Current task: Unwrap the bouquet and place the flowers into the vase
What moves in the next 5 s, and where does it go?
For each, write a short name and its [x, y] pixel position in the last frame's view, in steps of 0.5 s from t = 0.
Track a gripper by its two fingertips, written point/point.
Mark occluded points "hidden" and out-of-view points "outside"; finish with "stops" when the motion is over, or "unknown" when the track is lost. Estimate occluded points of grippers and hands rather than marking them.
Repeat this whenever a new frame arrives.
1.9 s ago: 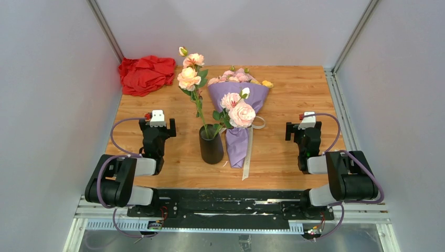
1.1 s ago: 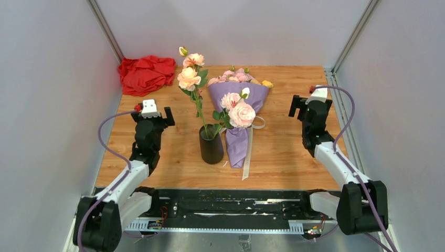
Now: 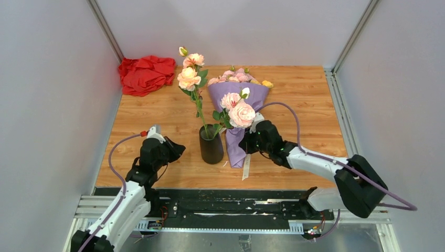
black vase with roses: [211, 143] [211, 143] [208, 142] [204, 140] [200, 137] [197, 133] [195, 128] [193, 124] [191, 121] [188, 117] [186, 113]
robot's left gripper: [185, 147]/[185, 147] [189, 159]/[189, 159] [190, 160]/[190, 160] [191, 157]/[191, 157] [192, 154]/[192, 154] [193, 153]/[193, 153] [195, 149]/[195, 149] [197, 146]/[197, 146] [197, 146]/[197, 146] [197, 148]/[197, 148] [194, 148]/[194, 148]
robot's right gripper: [239, 144]/[239, 144] [227, 158]/[227, 158] [221, 158]/[221, 158] [217, 155]/[217, 155] [213, 153]/[213, 153] [209, 151]/[209, 151] [204, 148]/[204, 148] [201, 144]/[201, 144] [200, 141]/[200, 141] [197, 138]/[197, 138] [194, 134]/[194, 134]

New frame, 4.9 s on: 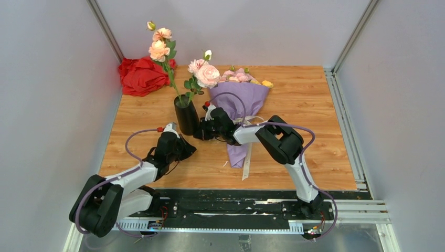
black vase with roses: [186, 114] [184, 110] [181, 106] [179, 102] stops
bouquet in purple paper: [238, 109] [238, 109] [238, 109] [238, 109] [238, 109] [239, 109] [241, 109] [241, 109] [241, 110] [239, 120] [238, 131]
cream ribbon: [248, 136] [246, 137] [245, 137] [244, 137] [244, 136] [244, 136] [243, 135] [242, 135] [241, 135] [240, 144] [239, 154]
robot's left gripper: [196, 148]/[196, 148] [187, 149]/[187, 149] [183, 154]/[183, 154] [182, 153]/[182, 153] [182, 153]/[182, 153] [180, 154]/[180, 154] [181, 154]/[184, 153] [177, 151]/[194, 146] [178, 150]/[194, 146] [173, 151]/[190, 147] [174, 152]/[191, 148]
robot's right gripper: [195, 136]/[195, 136] [194, 130]/[194, 130] [192, 126]/[192, 126] [190, 121]/[190, 121] [189, 119]/[189, 119] [194, 116]/[194, 116] [207, 124]/[211, 124] [223, 117]/[234, 114] [240, 133]/[250, 130] [246, 139]/[246, 139] [246, 154]/[254, 151]

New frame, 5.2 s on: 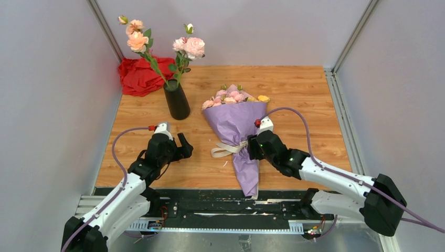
cream ribbon: [239, 154] [239, 154] [238, 153] [239, 152] [239, 152] [241, 151] [245, 148] stops
robot's left gripper: [175, 151]/[192, 147] [178, 149]/[195, 145] [179, 147]/[196, 144] [185, 150]/[201, 148] [188, 148]/[204, 147] [187, 148]/[203, 147] [191, 146]/[207, 145] [212, 141]/[228, 142] [227, 127]/[243, 128] [232, 128]/[248, 129] [232, 132]/[248, 133]
robot's right gripper: [249, 148]/[259, 145] [256, 154]/[266, 152] [253, 148]/[254, 148] [259, 141]/[260, 141] [252, 148]/[264, 145] [253, 145]/[255, 144] [257, 137]/[257, 137] [257, 141]/[263, 140] [262, 144]/[262, 144] [261, 143]/[270, 141] [266, 141]/[271, 141]

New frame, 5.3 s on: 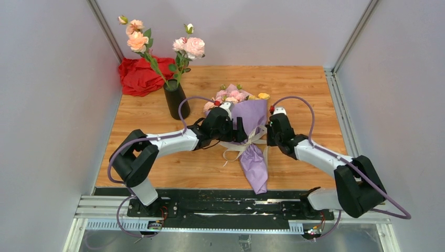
cream ribbon: [248, 145] [258, 140] [268, 136] [279, 131] [281, 135] [276, 143] [275, 143] [275, 143] [275, 143] [270, 142] [257, 142]
robot's left gripper: [232, 135]/[247, 137] [233, 134]/[248, 135] [235, 135]/[250, 136] [234, 136]/[249, 137] [229, 133]/[244, 134] [232, 135]/[245, 142] [226, 144]/[239, 155] [230, 148]/[240, 159] [241, 150]/[241, 150] [231, 138]/[231, 138] [192, 133]/[192, 133]
robot's right gripper: [269, 137]/[269, 137] [292, 126]/[292, 126] [314, 124]/[314, 124] [338, 108]/[338, 108] [353, 104]/[353, 104] [319, 114]/[327, 120] [310, 118]/[318, 122] [308, 119]/[315, 122] [306, 119]/[312, 122] [296, 123]/[303, 126] [270, 127]/[278, 128]

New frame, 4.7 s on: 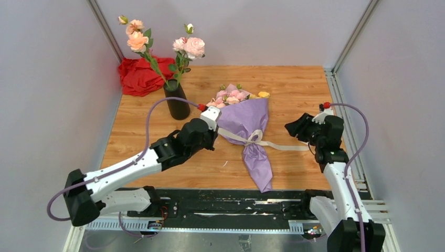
bouquet in purple paper: [243, 129] [243, 129] [241, 125] [238, 121] [234, 115] [235, 117] [235, 117] [234, 117] [235, 118] stops
cream ribbon: [266, 142] [249, 143] [246, 142] [243, 141] [241, 137] [243, 138] [243, 139] [244, 139] [247, 137] [247, 141] [247, 141]
robot's left gripper: [218, 134]/[218, 134] [173, 130]/[173, 130] [161, 134]/[184, 136] [171, 136]/[193, 140] [180, 140]/[201, 144] [195, 140]/[215, 145] [192, 142]/[212, 148] [191, 144]/[211, 149] [195, 145]/[214, 150] stops
robot's right gripper: [286, 125]/[293, 127] [262, 130]/[270, 130] [240, 135]/[249, 132] [241, 126]/[241, 126] [237, 121]/[242, 120] [243, 128]/[247, 127] [240, 130]/[243, 129] [242, 129]/[242, 129] [242, 126]/[246, 125] [242, 135]/[244, 134] [243, 133]/[243, 133]

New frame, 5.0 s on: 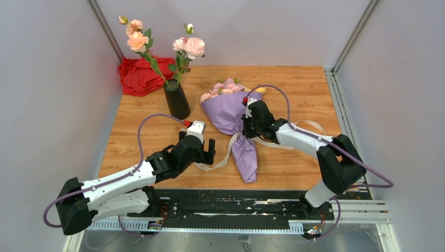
bouquet in purple paper: [235, 122] [241, 125] [243, 127] stops
robot's left gripper: [195, 146]/[215, 151] [199, 146]/[218, 152] [221, 126]/[240, 130] [229, 116]/[247, 118] stops
robot's right gripper: [243, 133]/[243, 133] [247, 133]/[250, 132] [246, 138]/[249, 137] [246, 141]/[249, 140] [249, 138]/[249, 138] [252, 138]/[254, 137] [247, 139]/[251, 138] [247, 137]/[247, 137] [242, 132]/[247, 131] [241, 139]/[245, 137] [242, 135]/[242, 135]

